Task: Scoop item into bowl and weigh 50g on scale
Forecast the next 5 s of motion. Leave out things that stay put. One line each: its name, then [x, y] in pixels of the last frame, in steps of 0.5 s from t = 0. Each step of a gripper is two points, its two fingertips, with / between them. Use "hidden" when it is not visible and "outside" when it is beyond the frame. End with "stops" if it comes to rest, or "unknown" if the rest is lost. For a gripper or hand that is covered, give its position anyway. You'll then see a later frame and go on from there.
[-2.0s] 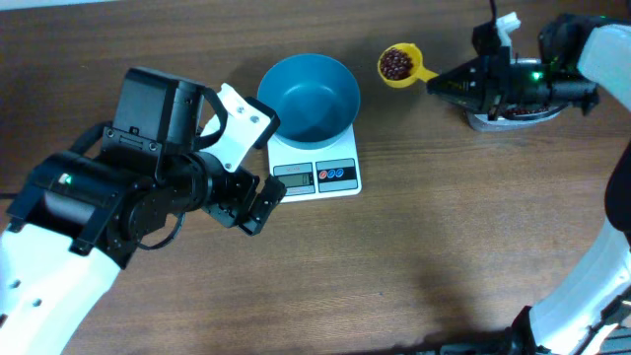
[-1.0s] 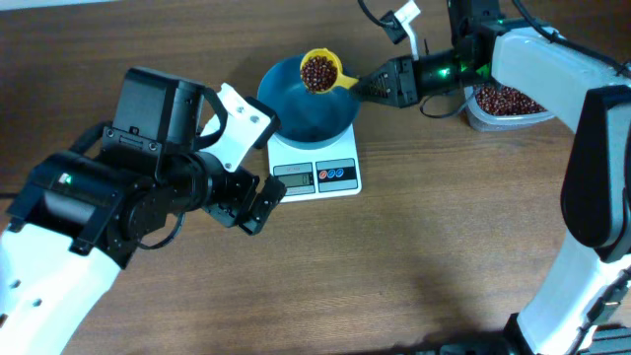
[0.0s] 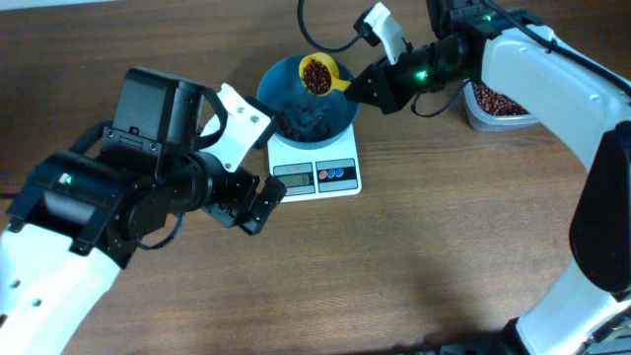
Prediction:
yellow measuring scoop: [329, 79] [331, 81] [340, 70] [338, 72] [346, 72] [342, 72] [335, 70] [336, 70] [332, 71] [533, 18] [519, 84]
robot's right gripper: [346, 93]/[347, 93] [350, 94]/[350, 94] [356, 86]/[357, 85] [357, 86]/[357, 86] [361, 89]/[362, 88] [359, 83]/[359, 83] [353, 91]/[353, 91] [350, 86]/[351, 86] [351, 86]/[351, 86] [546, 46]/[546, 46] [527, 99]/[527, 99]

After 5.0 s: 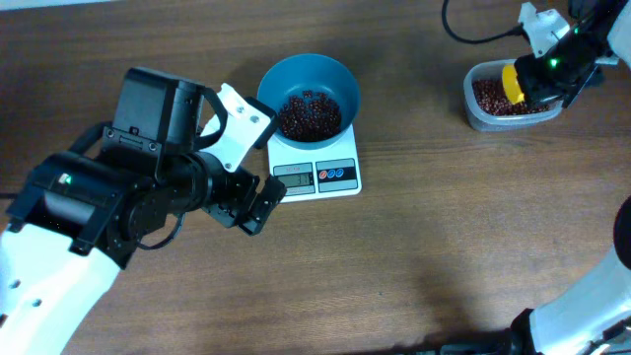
yellow measuring scoop: [519, 84] [500, 92] [527, 90] [499, 64] [391, 41] [346, 65] [337, 74] [333, 73] [331, 71] hidden hidden
robot's right gripper: [527, 99]/[527, 99] [501, 108]/[501, 108] [535, 101]/[535, 101] [517, 78]/[517, 78] [395, 56]/[395, 56] [360, 78]/[360, 78] [352, 89]/[352, 89] [353, 88]/[353, 88] [356, 78]/[356, 78] [380, 33]/[380, 32] [531, 57]/[531, 57]

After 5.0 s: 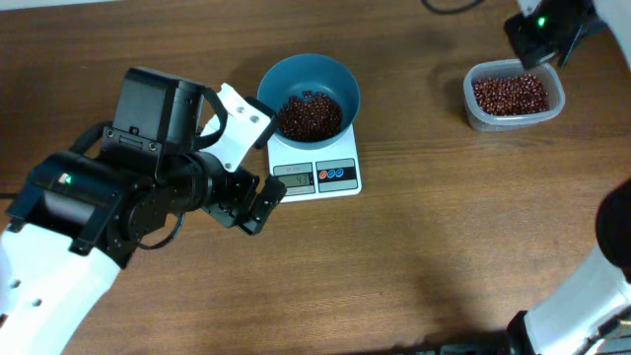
yellow measuring scoop: hidden [504, 97] [525, 97] [537, 71] [484, 51] [362, 64] [336, 62] [335, 57] [334, 51] [332, 50] [329, 50]
robot's right gripper: [531, 57]/[531, 57] [513, 110]/[514, 110] [529, 108]/[529, 108] [556, 97]/[556, 98] [486, 57]/[486, 57] [362, 70]/[362, 70] [360, 63]/[361, 63] [362, 61]/[362, 61] [353, 64]/[353, 64] [350, 65]/[350, 65] [348, 64]/[348, 64]

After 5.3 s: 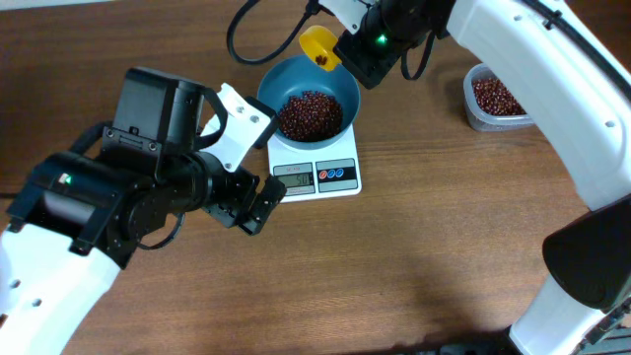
yellow measuring scoop: [326, 49] [327, 51] [329, 36] [404, 15] [493, 27] [553, 54] [533, 47] [444, 23] [336, 53] [318, 72] [319, 87]
robot's right gripper: [348, 64]/[348, 64] [348, 65]/[348, 65] [350, 51]/[350, 51] [403, 27]/[403, 27] [516, 63]/[516, 63] [583, 59]/[583, 59] [547, 60]/[547, 60] [459, 37]/[459, 37] [344, 62]/[344, 62] [343, 75]/[343, 75] [338, 87]/[338, 87]

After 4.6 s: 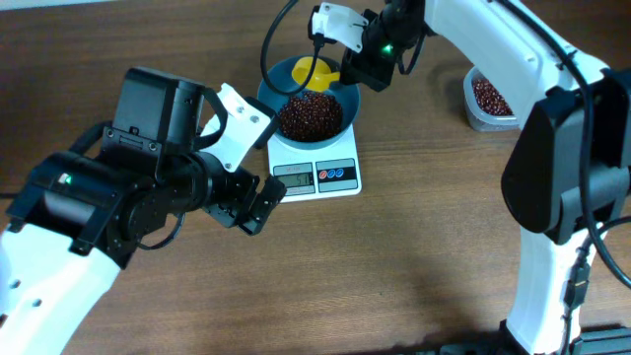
yellow measuring scoop: [318, 75] [319, 90] [325, 85] [331, 80] [319, 105] [306, 113] [312, 103] [330, 83] [328, 87] [325, 91] [318, 102]
robot's right gripper: [342, 78]/[342, 78] [340, 92]/[340, 91] [331, 113]/[331, 113] [352, 85]/[352, 84] [340, 109]/[340, 109] [330, 116]/[330, 116] [327, 105]/[327, 105] [351, 88]/[351, 88] [333, 96]/[333, 96] [350, 87]/[351, 87] [335, 107]/[335, 107]

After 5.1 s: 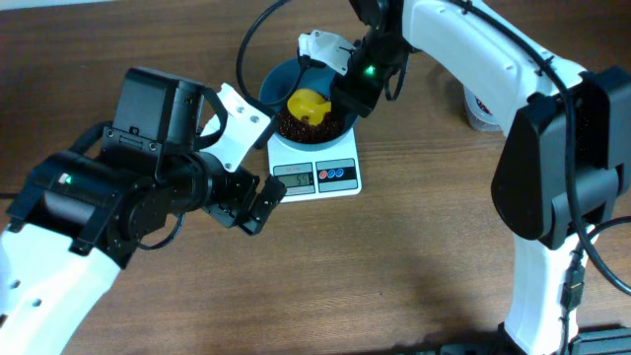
yellow measuring scoop: [315, 106] [324, 94] [394, 28] [506, 54] [546, 76] [540, 94] [534, 113] [523, 142] [511, 173] [505, 186] [501, 194]
robot's right gripper: [334, 110]/[334, 110] [348, 99]/[348, 99] [417, 41]/[418, 41] [557, 71]/[557, 71] [556, 65]/[556, 65] outside [572, 111]/[572, 111] [497, 195]/[497, 195] [521, 195]/[521, 195] [483, 189]/[503, 202] [489, 196]/[533, 222]

